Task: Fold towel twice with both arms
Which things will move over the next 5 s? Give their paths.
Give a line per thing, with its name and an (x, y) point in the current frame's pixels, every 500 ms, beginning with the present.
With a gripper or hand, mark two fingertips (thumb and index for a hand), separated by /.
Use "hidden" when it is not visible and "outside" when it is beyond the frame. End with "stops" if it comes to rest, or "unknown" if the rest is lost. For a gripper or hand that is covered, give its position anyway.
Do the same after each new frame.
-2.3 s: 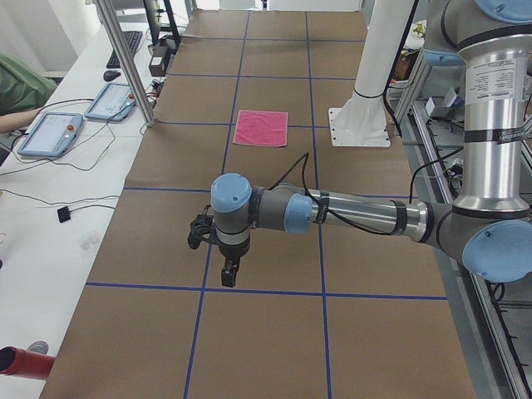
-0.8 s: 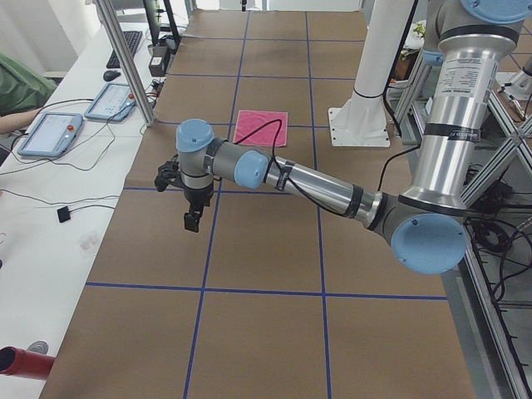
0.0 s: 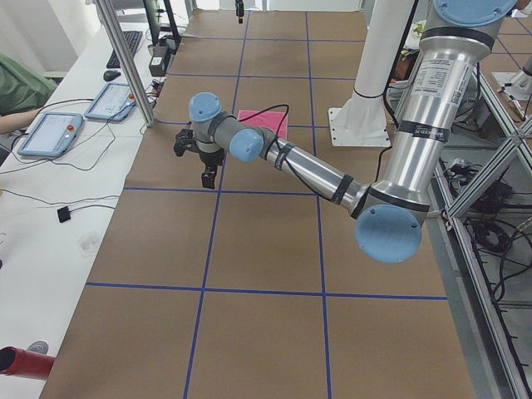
robot's left gripper: (212, 187)/(220, 165) (238, 162)/(240, 142) (262, 143)/(259, 125) (279, 142)/(274, 126) (284, 145)/(281, 129) (283, 146)/(280, 131) (284, 147)/(280, 133) (283, 147)/(281, 135) (283, 147)/(281, 137) (283, 147)/(282, 139) (283, 143)/(282, 142)
robot's right gripper: (242, 24)/(240, 17) (243, 32)/(242, 26) (244, 40)/(244, 36) (246, 45)/(246, 42) (248, 48)/(248, 45) stops

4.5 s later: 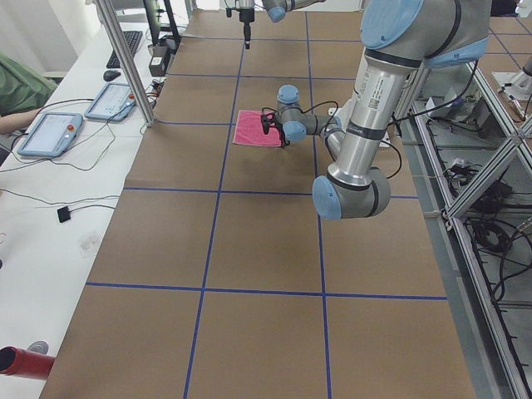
robot's left gripper: (283, 147)/(281, 139) (283, 143)/(282, 142) (282, 141)/(282, 140) (276, 140)/(276, 140) (271, 136)/(271, 136) (266, 135)/(266, 135) (261, 137)/(261, 137) stops
robot's right gripper: (249, 50)/(248, 46) (249, 50)/(248, 46) (251, 54)/(251, 50) (255, 67)/(257, 63) (259, 78)/(263, 74) (262, 83)/(266, 79) (265, 88)/(270, 83) (273, 98)/(280, 93) (277, 106)/(289, 102) (275, 111)/(288, 108) (277, 115)/(291, 112)

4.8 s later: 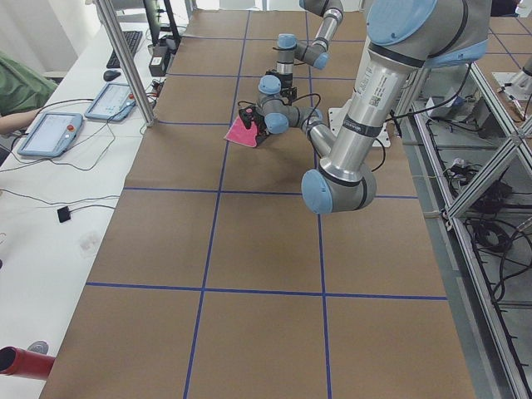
robot's left gripper: (259, 135)/(259, 135) (259, 135)/(259, 135) (259, 135)/(259, 135) (259, 135)/(259, 135) (259, 135)/(259, 135) (259, 134)/(259, 134) (259, 132)/(259, 132) (252, 132)/(252, 132) (243, 130)/(243, 130) (239, 133)/(239, 133) (236, 134)/(236, 134)
robot's right gripper: (275, 112)/(289, 109) (280, 116)/(293, 114) (282, 118)/(294, 115) (282, 119)/(291, 117) (286, 118)/(287, 118) (285, 116)/(285, 116) (278, 112)/(278, 112) (268, 108)/(268, 108) (256, 104)/(257, 104) (248, 104)/(248, 104) (245, 105)/(246, 105)

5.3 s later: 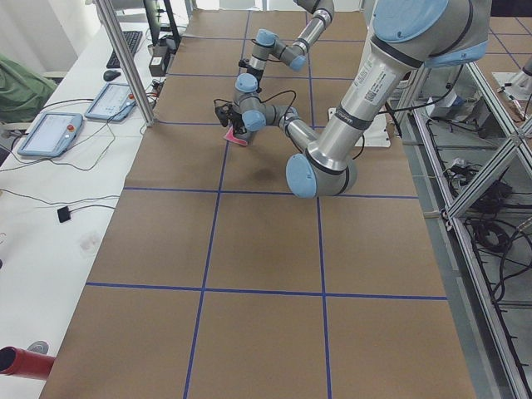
robot's left gripper: (235, 133)/(235, 133) (235, 134)/(235, 134) (235, 134)/(233, 129) (237, 137)/(229, 121) (227, 134)/(219, 118) (217, 133)/(208, 116) (215, 136)/(205, 118) (215, 137)/(206, 120) stops
robot's right gripper: (245, 105)/(245, 105) (244, 104)/(245, 104) (241, 103)/(245, 103) (234, 97)/(248, 99) (239, 97)/(253, 97) (249, 100)/(263, 99) (257, 108)/(270, 104) (255, 108)/(267, 105) (253, 110)/(265, 106) (255, 111)/(262, 108) (258, 110)/(258, 110)

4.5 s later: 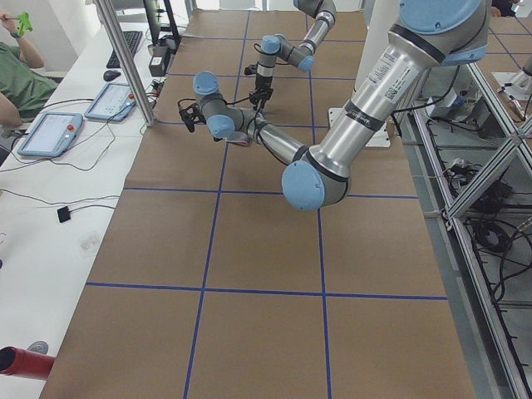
pink and grey towel: (244, 127) (245, 128) (246, 129) (254, 131) (266, 132) (275, 136) stops
human hand on the right: (5, 19)/(8, 14) (10, 20)/(13, 14) (14, 21)/(17, 15) (15, 23)/(17, 17) (12, 26)/(13, 20) (11, 23)/(12, 17) (15, 18)/(14, 12) (21, 21)/(21, 15) (28, 24)/(27, 17) stops
robot's left gripper: (216, 140)/(206, 123) (216, 140)/(206, 123) (216, 140)/(206, 123) (217, 140)/(207, 122) (218, 143)/(208, 126) (218, 144)/(208, 127) (220, 143)/(210, 125) (239, 136)/(229, 120) (266, 131)/(256, 116) (276, 136)/(266, 122) (277, 139)/(267, 125)
robot's right gripper: (255, 111)/(262, 108) (258, 110)/(258, 110) (259, 110)/(259, 110) (271, 111)/(271, 111) (290, 119)/(290, 119) (294, 123)/(295, 123) (281, 117)/(288, 115) (255, 93)/(263, 91) (243, 80)/(249, 77) stops

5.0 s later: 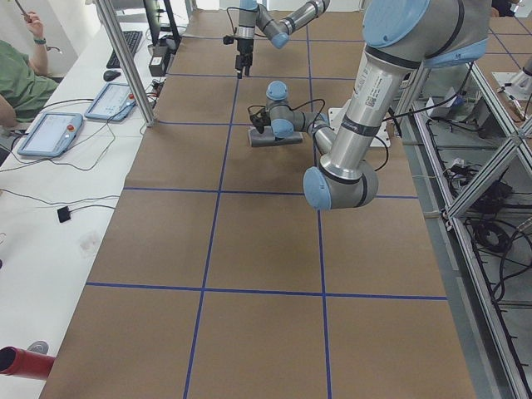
human hand on the right: (27, 20)/(27, 14) (20, 33)/(21, 27) (13, 47)/(16, 39) (9, 55)/(12, 48) (10, 52)/(10, 47) (9, 52)/(9, 47) (8, 52)/(9, 47) (8, 51)/(9, 46) (9, 50)/(9, 46) (10, 48)/(9, 43) (12, 45)/(8, 41)
human hand on the left: outside outside outside (7, 58)/(16, 54) (2, 58)/(11, 57) (2, 57)/(10, 57) (2, 56)/(10, 56) (2, 56)/(9, 56) (2, 57)/(8, 56) (7, 60)/(14, 60) (13, 63)/(21, 65)
robot's left gripper: (277, 139)/(267, 125) (277, 142)/(267, 128) (277, 142)/(267, 128) (282, 143)/(272, 129) (300, 138)/(290, 124) (308, 139)/(299, 125) (308, 142)/(298, 129) (307, 142)/(299, 131) (306, 142)/(300, 133) (305, 141)/(300, 135) (302, 137)/(302, 137)

